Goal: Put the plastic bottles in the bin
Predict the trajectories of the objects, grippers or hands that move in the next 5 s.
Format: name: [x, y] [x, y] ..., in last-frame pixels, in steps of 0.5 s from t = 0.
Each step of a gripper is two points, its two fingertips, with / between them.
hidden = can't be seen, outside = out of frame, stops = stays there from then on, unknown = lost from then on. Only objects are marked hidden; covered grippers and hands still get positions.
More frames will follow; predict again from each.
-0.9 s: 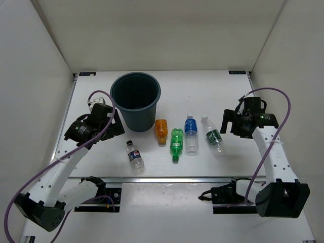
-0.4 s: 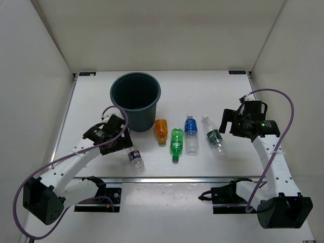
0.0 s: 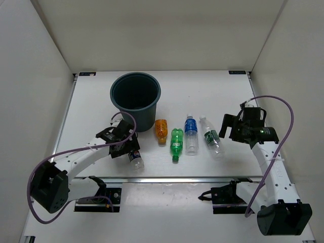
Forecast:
small clear bottle with black label: [135, 155] [135, 156] [144, 97] [140, 101] [137, 106] hidden hidden hidden hidden hidden hidden
clear bottle with green label: [212, 136] [212, 136] [213, 135] [212, 136] [211, 135] [190, 100] [146, 64] [125, 81] [130, 96] [132, 99] [132, 99]
robot's left gripper: [121, 154]/[137, 149] [130, 155]/[141, 152] [140, 91]/[153, 90] [124, 86]/[140, 84] [122, 98]/[141, 97] [109, 135]/[126, 132] [113, 145]/[129, 142] [119, 145]/[135, 142] [139, 139]/[155, 139] [151, 131]/[167, 130] [155, 133]/[167, 133]
robot's right gripper: [220, 134]/[240, 139] [221, 138]/[240, 144] [213, 141]/[231, 144] [207, 136]/[225, 137] [208, 137]/[222, 138] [202, 112]/[210, 112] [137, 64]/[145, 59] [120, 82]/[134, 72] [161, 86]/[178, 77] [207, 118]/[225, 120] [208, 123]/[225, 127]

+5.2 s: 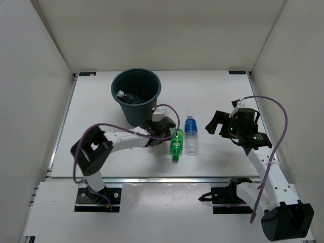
orange bottle: hidden [155, 99] [132, 71] [142, 88] [147, 98] stops
clear bottle with blue label: [191, 135] [191, 135] [191, 135] [193, 130] [175, 101] [143, 69] [136, 87] stops
green bottle: [176, 145] [176, 145] [176, 145] [176, 145] [176, 145] [176, 145] [176, 144] [177, 144] [181, 136] [157, 96] [143, 74]
robot's left gripper: [154, 134]/[166, 134] [152, 100]/[167, 101] [124, 78]/[138, 75] [120, 76]/[138, 72] [120, 129]/[137, 128] [121, 150]/[137, 149] [131, 143]/[147, 145] [164, 141]/[179, 147] [175, 138]/[186, 142] [145, 67]/[161, 66] [132, 81]/[150, 80]
robot's right gripper: [206, 127]/[223, 130] [192, 132]/[209, 134] [185, 123]/[202, 124] [188, 124]/[196, 124] [185, 84]/[194, 84] [128, 57]/[137, 53] [131, 71]/[149, 62] [212, 110]/[231, 114] [221, 135]/[239, 142] [219, 132]/[237, 138] [219, 128]/[237, 135]

